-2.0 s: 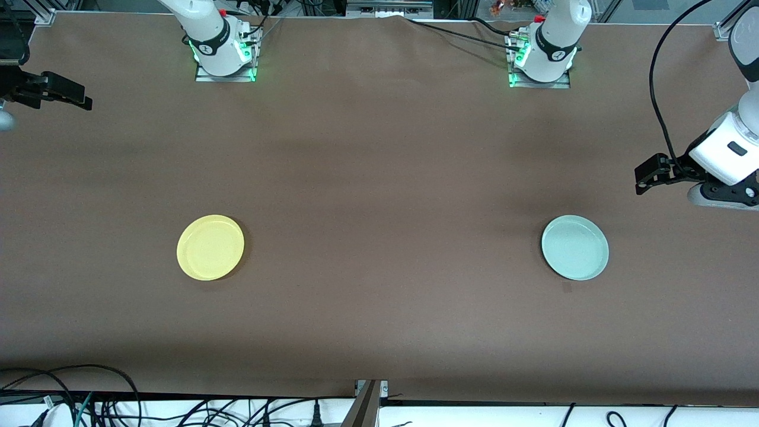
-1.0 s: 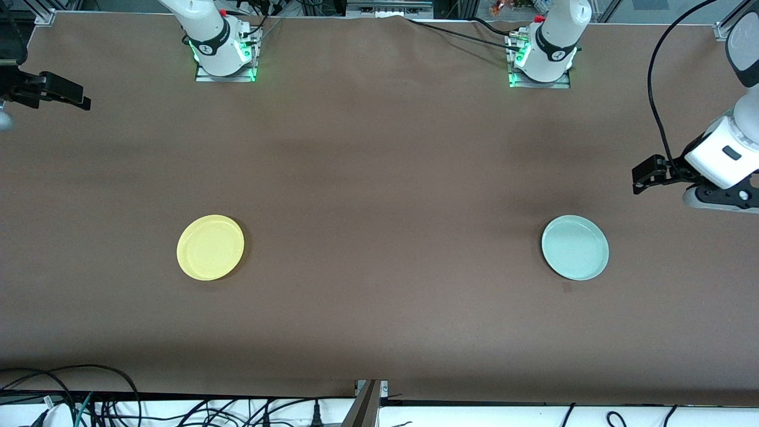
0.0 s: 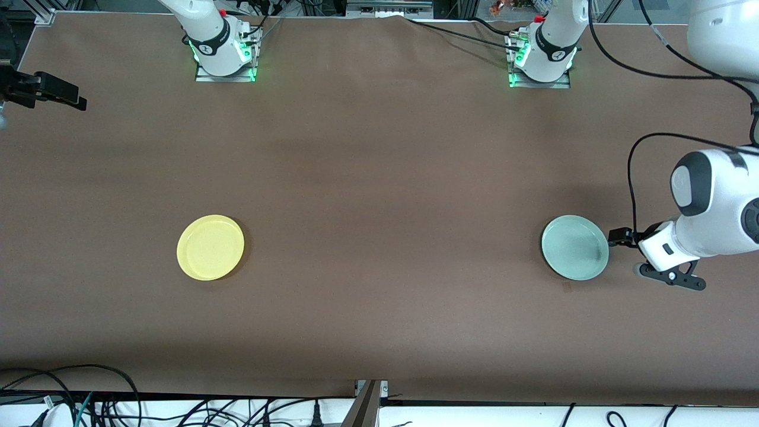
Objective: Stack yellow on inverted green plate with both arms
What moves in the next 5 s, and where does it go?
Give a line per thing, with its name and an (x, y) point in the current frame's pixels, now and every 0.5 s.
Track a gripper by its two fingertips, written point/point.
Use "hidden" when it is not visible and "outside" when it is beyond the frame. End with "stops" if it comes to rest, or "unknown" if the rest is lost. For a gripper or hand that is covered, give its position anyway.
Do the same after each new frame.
green plate: (575, 248) (573, 247) (572, 246) (569, 238) (566, 231) (549, 217) (522, 197) (475, 190) (446, 209) (441, 213) (435, 215)
robot's left gripper: (611, 242)/(648, 251) (599, 246)/(629, 262) (593, 248)/(606, 258) (595, 251)/(599, 254) (595, 253)/(596, 254) (584, 241)/(585, 241) (543, 214)/(544, 215) (482, 189)/(482, 189) (458, 195)/(458, 194) (449, 198)/(450, 197) (444, 199)/(444, 199)

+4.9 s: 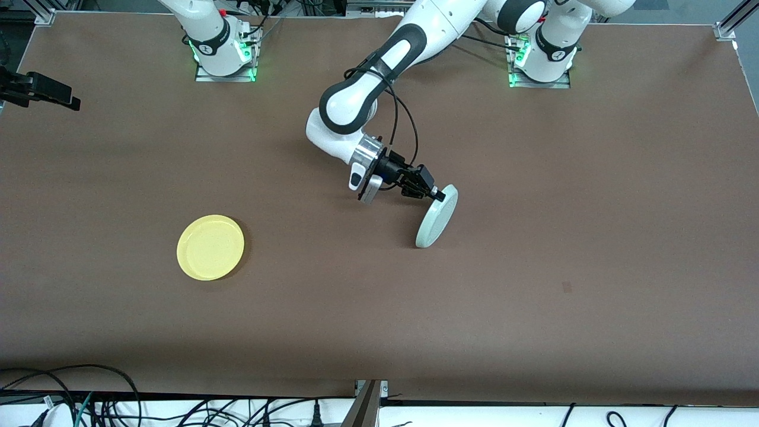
green plate: (436, 216) (425, 213) (422, 211) (415, 210) (408, 210) (403, 219) stops
robot's left gripper: (444, 199)/(445, 199) (433, 196)/(434, 196) (429, 194)/(430, 193) (419, 191)/(420, 190) (390, 190)/(399, 187) (361, 199)/(393, 198) (423, 231)/(464, 227) (521, 207)/(568, 209) (597, 170)/(645, 176) (598, 170)/(645, 174) (612, 161)/(658, 164)
robot's right gripper: (30, 102)/(77, 106) (29, 102)/(77, 106) (29, 102)/(77, 106) (29, 102)/(77, 106) (29, 102)/(77, 106) (34, 107)/(80, 111) (72, 166)/(113, 170) (124, 215)/(157, 218) (151, 226)/(179, 232) (163, 238)/(188, 244) (174, 241)/(184, 243)

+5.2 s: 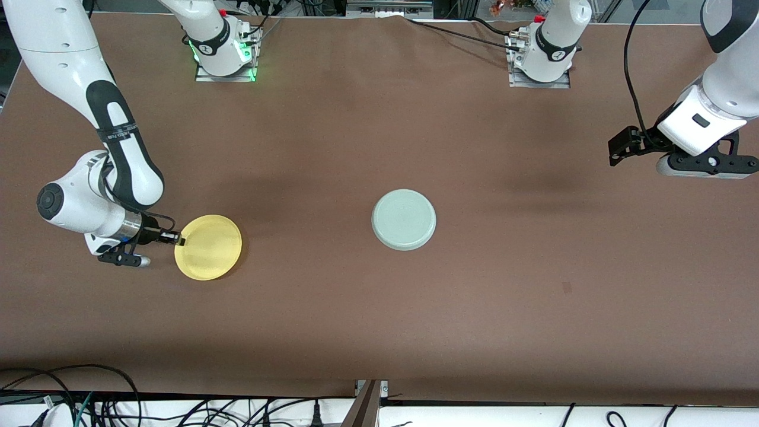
yellow plate: (208, 247) (222, 247) (288, 242) (358, 232) (404, 222) (407, 219) stops
robot's right gripper: (178, 242)/(182, 243) (189, 245)/(189, 245) (255, 236)/(255, 236) (340, 221)/(341, 221) (375, 212)/(375, 212) (379, 209)/(379, 209) (375, 209)/(375, 209) (376, 207)/(377, 207) (366, 207)/(382, 212) (288, 221)/(321, 226) (200, 215)/(237, 213)

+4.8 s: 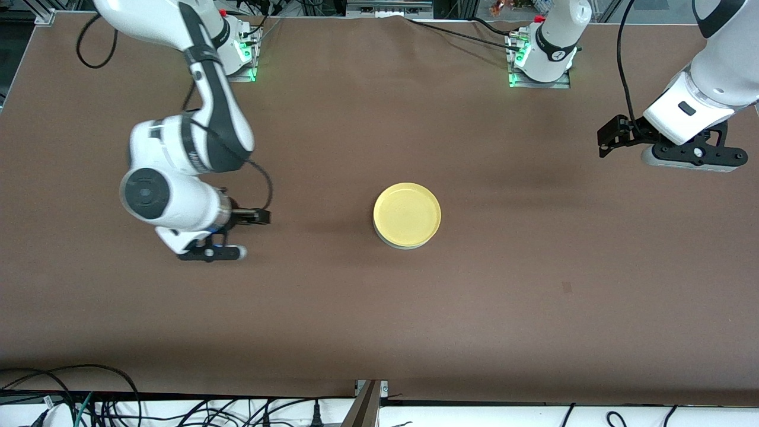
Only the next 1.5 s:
robot's right gripper: (224, 220)/(261, 220) (155, 197)/(193, 195) (59, 146)/(105, 147) (32, 110)/(82, 111)

